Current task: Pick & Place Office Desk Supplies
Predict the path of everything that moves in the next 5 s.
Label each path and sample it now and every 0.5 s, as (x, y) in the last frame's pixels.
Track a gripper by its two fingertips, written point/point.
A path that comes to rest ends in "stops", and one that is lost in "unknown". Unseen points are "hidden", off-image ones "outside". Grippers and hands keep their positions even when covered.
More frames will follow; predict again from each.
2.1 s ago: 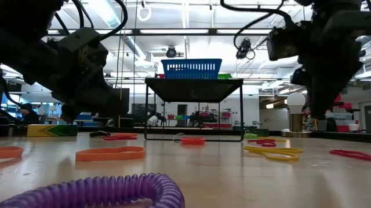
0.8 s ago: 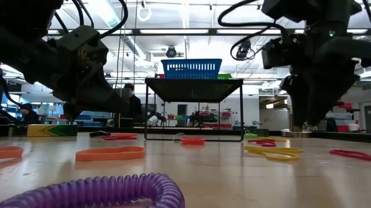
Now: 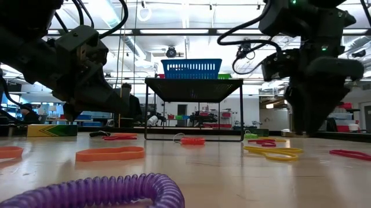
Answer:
long red rubber band: (351, 155) (351, 155) (348, 150) (342, 141) (336, 133) (272, 84) (229, 32) (206, 7) (204, 19) (208, 43) (210, 64)
robot's right gripper: (310, 136)/(299, 136) (346, 135)/(314, 134) (346, 156)/(324, 153) (338, 151)/(337, 151) (300, 104)/(299, 104) (260, 43)/(260, 43) outside outside outside (203, 36)/(203, 36) (209, 55)/(209, 55)

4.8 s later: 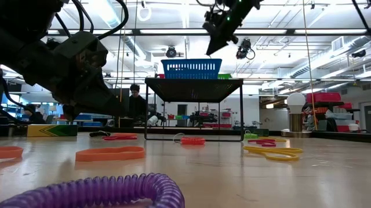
red coiled keychain: (192, 141) (192, 141) (192, 141) (192, 141) (192, 141) (192, 141) (192, 141) (192, 141) (192, 141) (181, 141) (167, 141)
robot's left gripper: (126, 114)/(126, 113) (126, 114)/(126, 113) (125, 114)/(126, 113) (130, 113)/(131, 111) (128, 112)/(128, 112) (118, 99)/(118, 97) (118, 100)/(118, 100) (118, 105)/(118, 105) (158, 113)/(160, 111) (177, 139)/(192, 134) (174, 140)/(176, 140)
robot's right gripper: (207, 54)/(207, 54) (211, 61)/(211, 61) (209, 69)/(212, 70) (211, 53)/(215, 57) (210, 19)/(210, 20) (194, 8)/(194, 8) (239, 25)/(239, 25) (261, 59)/(261, 60) (263, 65)/(263, 65) stops

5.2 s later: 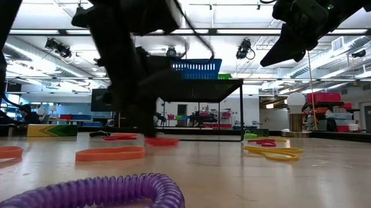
red coiled keychain: (161, 142) (143, 142) (141, 135) (136, 95) (153, 31) (185, 33) (199, 62) (201, 71) (198, 75) stops
robot's left gripper: (152, 138)/(153, 138) (134, 145)/(143, 145) (133, 145)/(135, 145) (127, 96)/(127, 96) (155, 25)/(156, 25) (180, 40)/(180, 39) (193, 67)/(193, 66) (195, 71)/(198, 69) (202, 63)/(205, 58) (186, 36)/(186, 36) (163, 19)/(163, 18)

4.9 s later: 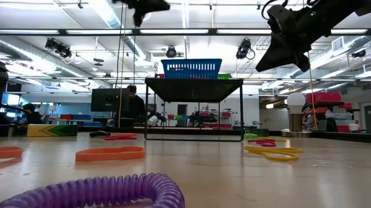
orange silicone wristband: (110, 154) (110, 154) (110, 154) (110, 154) (110, 154) (110, 154) (109, 144) (114, 120) (142, 93) (164, 61) (175, 47)
robot's left gripper: (170, 7)/(170, 7) (144, 48)/(144, 48) (127, 69)/(126, 67) (100, 89)/(99, 88) (92, 125)/(91, 123) (115, 138)/(117, 132) (105, 154)/(105, 154) (111, 106)/(111, 106) (140, 81)/(140, 81) (161, 45)/(161, 45) (169, 29)/(169, 29)
robot's right gripper: (257, 70)/(257, 71) (258, 72)/(258, 73) (251, 75)/(251, 76) (217, 83)/(222, 89) (256, 120)/(254, 121) (242, 120)/(242, 120) (230, 113)/(230, 113) (221, 105)/(222, 106) (187, 58)/(190, 64) (175, 49)/(185, 66) (172, 55)/(180, 71)

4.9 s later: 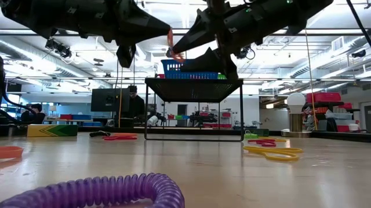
orange silicone wristband: (174, 47) (176, 48) (189, 65) (211, 32) (219, 44) hidden hidden hidden hidden hidden hidden
robot's left gripper: (169, 29)/(169, 29) (169, 31)/(169, 31) (160, 35)/(160, 27) (139, 50)/(139, 49) (130, 54)/(130, 54) (130, 55)/(130, 54) (130, 55)/(130, 55) (130, 56)/(130, 55) (130, 57)/(130, 56) (133, 56)/(133, 55) (134, 52)/(134, 51)
robot's right gripper: (172, 53)/(180, 70) (173, 61)/(176, 68) (179, 57)/(180, 58) (209, 31)/(210, 31) (222, 40)/(222, 40) (214, 77)/(214, 77) (215, 85)/(219, 84) (212, 83)/(223, 81) (204, 74)/(218, 77) (206, 44)/(210, 46) (195, 24)/(196, 24)

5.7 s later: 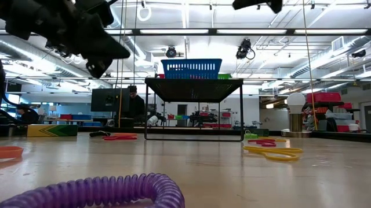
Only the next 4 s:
long yellow rubber band: (274, 153) (274, 153) (274, 153) (274, 153) (274, 153) (267, 144) (252, 123) (228, 67) (199, 24)
robot's left gripper: (129, 55)/(129, 54) (126, 70)/(126, 69) (128, 70)/(128, 69) (129, 67)/(129, 66) (130, 66)/(130, 65) (130, 66)/(130, 65) (130, 65)/(130, 64) (131, 64)/(131, 63) (132, 62)/(132, 61)
robot's right gripper: (233, 7)/(233, 7) (264, 15)/(264, 16) (268, 94)/(267, 95) (254, 141)/(250, 139) (258, 155)/(253, 152) (254, 153)/(253, 152) (243, 105)/(242, 105) (226, 52)/(226, 52) (198, 13)/(198, 13)

